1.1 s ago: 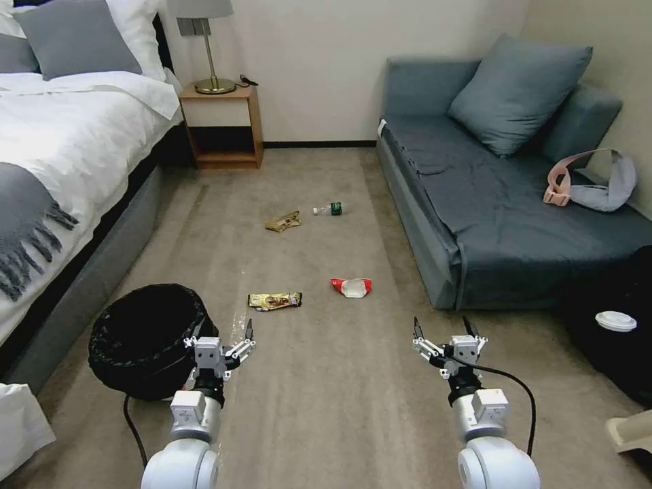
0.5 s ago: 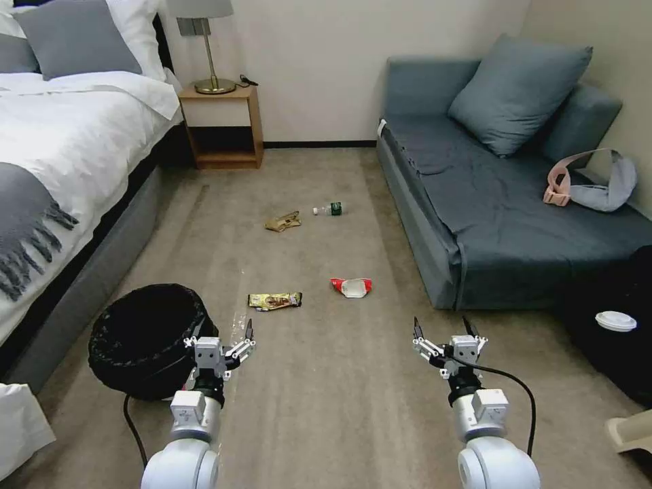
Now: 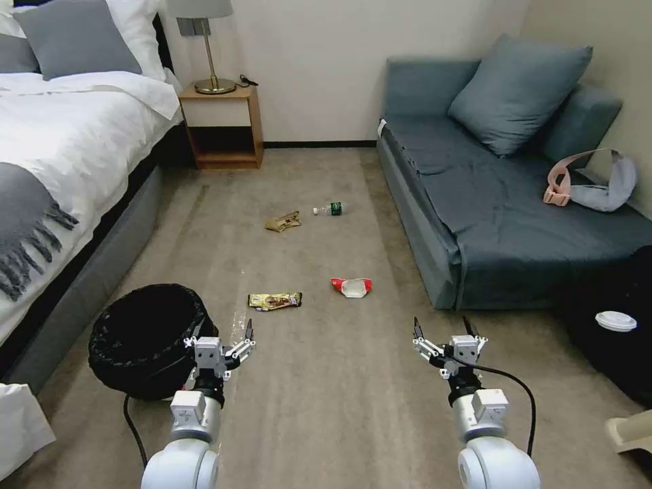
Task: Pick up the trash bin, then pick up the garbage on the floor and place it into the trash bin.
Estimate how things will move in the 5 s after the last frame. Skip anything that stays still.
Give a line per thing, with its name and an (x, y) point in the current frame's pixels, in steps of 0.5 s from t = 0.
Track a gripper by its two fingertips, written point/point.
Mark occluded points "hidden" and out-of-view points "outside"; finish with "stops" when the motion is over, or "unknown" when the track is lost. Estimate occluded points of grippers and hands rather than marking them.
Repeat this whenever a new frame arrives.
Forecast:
robot's left gripper: (205, 323)/(251, 325) (198, 321)/(245, 320) (164, 317)/(213, 303) (153, 318)/(203, 305) (139, 315)/(190, 302) (77, 304)/(135, 290) (40, 306)/(94, 292) (51, 322)/(99, 308) (61, 337)/(106, 322) (84, 345)/(126, 331) (94, 355)/(122, 345)
robot's right gripper: (463, 320)/(417, 322) (469, 322)/(422, 321) (490, 333)/(442, 327) (486, 330)/(439, 326) (484, 329)/(437, 325) (482, 335)/(435, 331) (479, 337)/(432, 334) (474, 344)/(429, 340) stops

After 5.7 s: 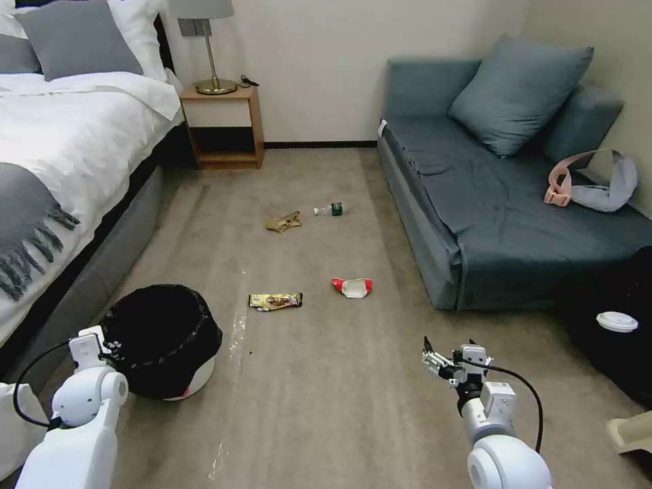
trash bin with black liner: (161, 342) (154, 347) (147, 352) (145, 344) (144, 335) (154, 334) (158, 333) stops
yellow snack wrapper: (275, 301) (275, 301) (275, 301) (275, 301) (275, 301) (275, 301) (275, 301) (275, 301) (274, 303) (273, 312) (270, 332)
red and white wrapper: (351, 287) (351, 287) (351, 287) (351, 287) (351, 287) (351, 287) (351, 287) (351, 287) (351, 289) (352, 297) (354, 315)
robot's left gripper: (103, 350)/(110, 348) (102, 348)/(108, 347) (90, 336)/(93, 335) (80, 324)/(83, 323) (81, 314)/(85, 314) (94, 312)/(98, 312) (102, 312)/(105, 312) (101, 315)/(105, 314) stops
robot's right gripper: (472, 344)/(427, 340) (471, 346)/(426, 343) (467, 347)/(423, 345) (463, 350)/(420, 345) (466, 348)/(423, 341) (460, 346)/(418, 340) (455, 346)/(414, 340) stops

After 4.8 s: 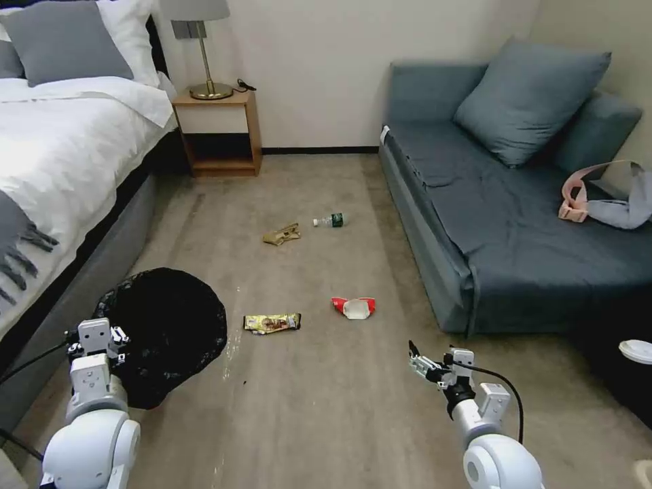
yellow snack wrapper: (272, 323) (268, 346) (264, 372) (259, 403) (254, 427) stops
red and white wrapper: (354, 307) (355, 328) (357, 352) (359, 380) (361, 401) stops
robot's right gripper: (452, 349)/(411, 344) (451, 350)/(411, 346) (451, 352)/(411, 347) (450, 352)/(410, 348) (445, 352)/(405, 350) (444, 354)/(404, 353) (437, 352)/(398, 353) (431, 329)/(392, 335) (415, 301)/(379, 314) (358, 314)/(328, 335) (292, 341)/(268, 372)

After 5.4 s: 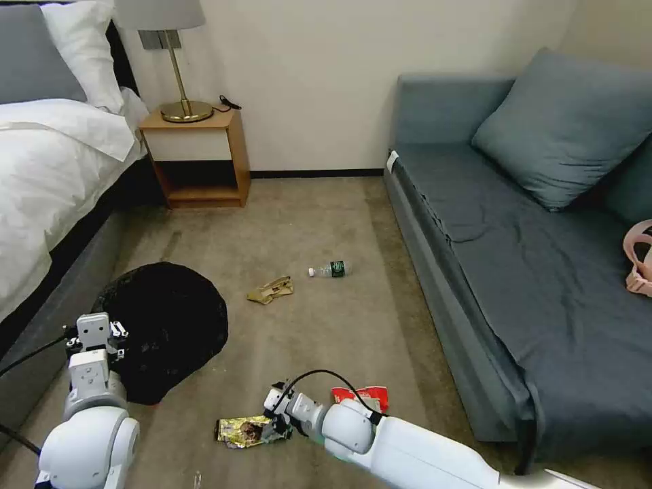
yellow snack wrapper: (254, 429) (254, 429) (254, 429) (254, 429) (256, 418) (259, 406) (261, 373) (261, 306) (262, 239) (206, 221) (142, 262)
robot's right gripper: (275, 387)/(255, 426) (273, 402)/(257, 444) (282, 405)/(271, 446) (287, 401)/(275, 440) (282, 408)/(274, 433) (279, 419)/(278, 423) (294, 388)/(294, 388) (319, 336)/(319, 336) (318, 267)/(318, 267) (229, 230)/(229, 230) (170, 291)/(170, 291)

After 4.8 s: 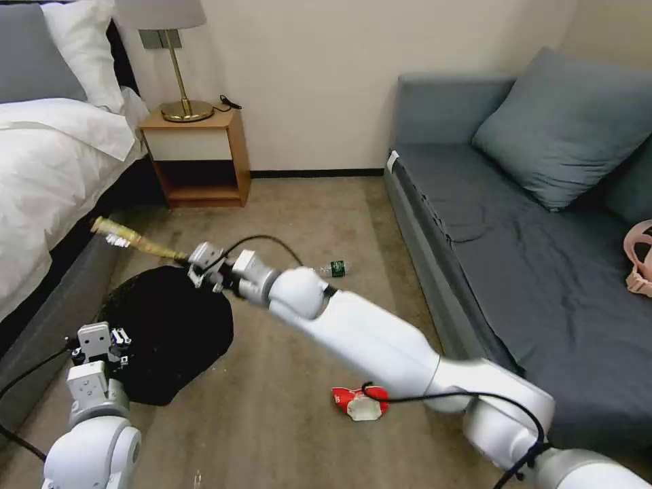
yellow snack wrapper: (140, 240) (145, 294) (154, 308) (163, 322) hidden (164, 346) (163, 345) (169, 335) stops
robot's right gripper: (183, 257)/(183, 257) (183, 313)/(182, 313) (206, 314)/(203, 318) (215, 301)/(197, 326) (215, 290)/(187, 326) (264, 252)/(237, 282) (353, 248)/(328, 272) (394, 291)/(370, 315) (396, 342)/(374, 367) (382, 367)/(360, 394) (377, 382)/(356, 410)

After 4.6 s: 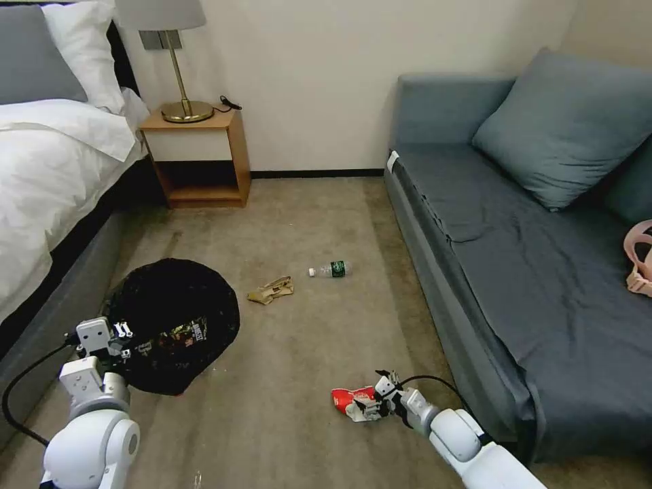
red and white wrapper: (361, 402) (360, 405) (359, 407) (358, 410) (360, 402) (362, 395) (357, 348) (348, 275) (283, 260) (203, 260) (167, 274)
robot's right gripper: (379, 372)/(358, 400) (377, 382)/(356, 411) (378, 395)/(358, 425) (378, 396)/(359, 427) (374, 398)/(362, 418) (370, 403)/(368, 407) (376, 383)/(375, 384) (364, 289)/(363, 290) (298, 250)/(297, 251) (209, 251)/(209, 252) (167, 291)/(166, 293)

